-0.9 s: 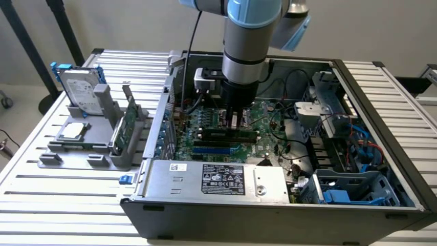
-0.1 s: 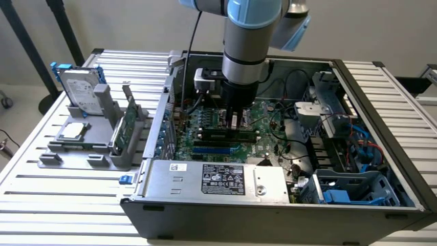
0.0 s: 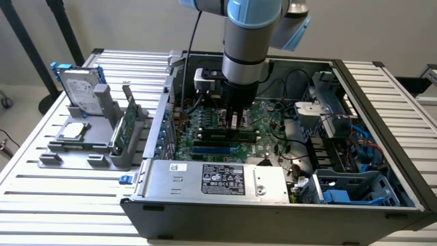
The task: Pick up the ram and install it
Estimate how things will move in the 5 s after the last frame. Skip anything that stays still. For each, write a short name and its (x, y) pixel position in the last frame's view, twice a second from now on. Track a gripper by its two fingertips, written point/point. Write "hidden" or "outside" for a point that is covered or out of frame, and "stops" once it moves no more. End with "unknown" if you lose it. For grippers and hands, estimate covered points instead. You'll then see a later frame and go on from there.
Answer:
gripper: (229, 133)/(228, 136) (229, 131)/(229, 134) (229, 127)/(229, 131) (229, 125)/(229, 128) (229, 126)/(229, 127) (229, 126)/(229, 127) (229, 126)/(229, 127) (229, 127)/(229, 127) stops

